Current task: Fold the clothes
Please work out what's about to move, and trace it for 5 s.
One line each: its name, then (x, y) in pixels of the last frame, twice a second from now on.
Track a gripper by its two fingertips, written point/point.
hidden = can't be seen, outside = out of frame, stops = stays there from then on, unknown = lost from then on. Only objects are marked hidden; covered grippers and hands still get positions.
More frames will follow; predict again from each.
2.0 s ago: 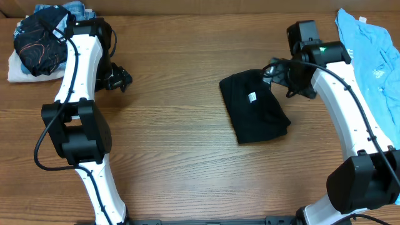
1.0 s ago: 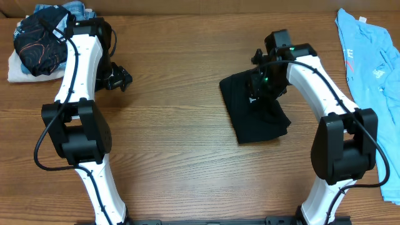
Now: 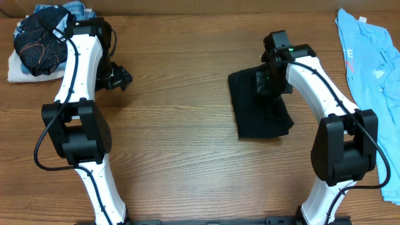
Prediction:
black folded garment: (259, 104) (275, 106) (290, 110) (302, 121) (302, 121) (302, 121) (302, 121) (303, 124) (309, 128) stops
robot's right gripper: (267, 93)/(267, 93) (278, 92)/(278, 92) (302, 100)/(304, 100) (314, 124)/(323, 130) (320, 104)/(342, 121) (283, 118)/(307, 130) (290, 125)/(312, 137) (313, 140)/(315, 141) (321, 140)/(340, 155) (339, 142)/(356, 159) (328, 97)/(350, 115)

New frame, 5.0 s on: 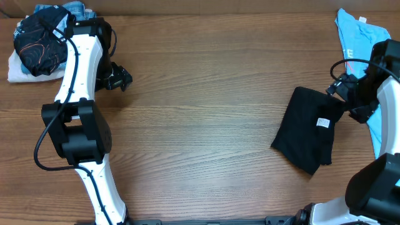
black folded garment: (309, 128) (309, 128) (309, 128) (310, 129) (313, 131) (315, 132) (316, 133) (316, 133) (311, 130) (299, 129) (258, 132)
robot's right gripper: (328, 97)/(350, 115) (318, 109)/(331, 120) (319, 109)/(332, 119) (323, 121)/(325, 123) (339, 120)/(348, 127) (342, 141)/(351, 149) (352, 143)/(362, 156) (350, 154)/(353, 159) (343, 144)/(346, 150) (323, 126)/(327, 131) (259, 109)/(264, 114)

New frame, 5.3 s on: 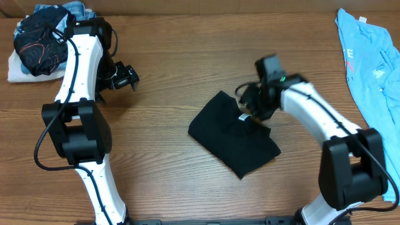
black folded garment: (233, 134) (233, 134) (233, 134) (233, 134) (233, 134) (233, 134) (234, 133) (190, 99) (161, 87) stops
robot's left gripper: (107, 103)/(134, 89) (152, 95)/(181, 95) (190, 101)/(212, 106) (189, 110)/(208, 113) (191, 120)/(209, 122) (199, 123)/(211, 125) (206, 119)/(206, 119) (158, 96)/(158, 96) (127, 96)/(133, 85) (105, 89)/(124, 68) (144, 122)/(160, 98)
robot's right gripper: (241, 102)/(254, 112) (292, 84)/(317, 102) (295, 84)/(324, 101) (295, 83)/(324, 100) (295, 82)/(324, 100) (294, 82)/(323, 99) (291, 92)/(319, 108) (290, 91)/(318, 108) (288, 88)/(316, 105) (286, 86)/(314, 103) (277, 91)/(303, 108)

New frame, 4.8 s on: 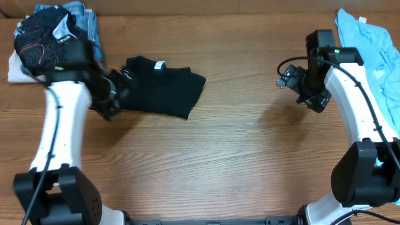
black folded garment: (161, 87) (161, 87) (161, 87) (161, 87) (161, 87) (161, 85) (150, 84) (136, 84) (129, 85) (130, 77) (116, 63)
robot's left gripper: (121, 109)/(140, 84) (157, 129)/(170, 104) (158, 134)/(167, 108) (162, 129)/(167, 102) (155, 126)/(160, 99) (151, 110)/(154, 84) (151, 100)/(153, 93) (129, 95)/(130, 95) (115, 94)/(115, 93) (119, 85)/(119, 85) (107, 47)/(107, 46)
robot's right gripper: (282, 89)/(308, 106) (274, 91)/(299, 108) (273, 91)/(298, 108) (273, 92)/(298, 108) (273, 92)/(298, 108) (273, 93)/(299, 109) (273, 94)/(299, 110) (273, 95)/(299, 110) stops

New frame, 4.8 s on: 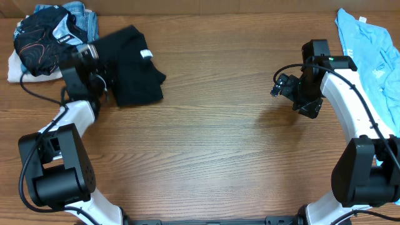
black folded garment: (128, 67) (98, 57) (69, 47) (46, 37) (41, 35) (42, 38) (42, 39) (41, 37) (41, 33) (42, 34) (43, 37)
robot's left gripper: (114, 65)/(115, 65) (79, 30)/(80, 30) (35, 40)/(37, 39) (22, 32)/(23, 31) (13, 23)/(20, 20) (15, 58)/(37, 41) outside/(11, 6) (14, 28)/(15, 28) (59, 44)/(60, 43) (59, 19)/(60, 18) (15, 16)/(16, 16)
robot's right gripper: (273, 97)/(299, 112) (273, 102)/(300, 117) (272, 103)/(299, 118) (272, 105)/(299, 121) (272, 105)/(299, 121) (272, 107)/(299, 123) (272, 107)/(299, 122) (272, 107)/(299, 122) (272, 109)/(299, 123) stops

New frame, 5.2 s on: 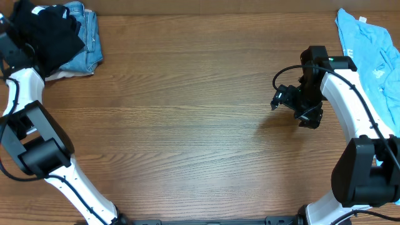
robot's left gripper: (17, 39)/(19, 38) (12, 55)/(35, 37) (15, 29)/(40, 6) (48, 90)/(76, 66) (82, 136)/(113, 125) (101, 132)/(131, 129) (120, 136)/(150, 141) stops
robot's right gripper: (273, 111)/(300, 125) (273, 107)/(299, 123) (287, 102)/(316, 121) (302, 142)/(332, 159) (311, 170)/(341, 183) (315, 176)/(341, 186) (310, 173)/(334, 178) (319, 170)/(345, 181) (311, 186)/(338, 201) (332, 153)/(360, 165) (303, 124)/(336, 124)

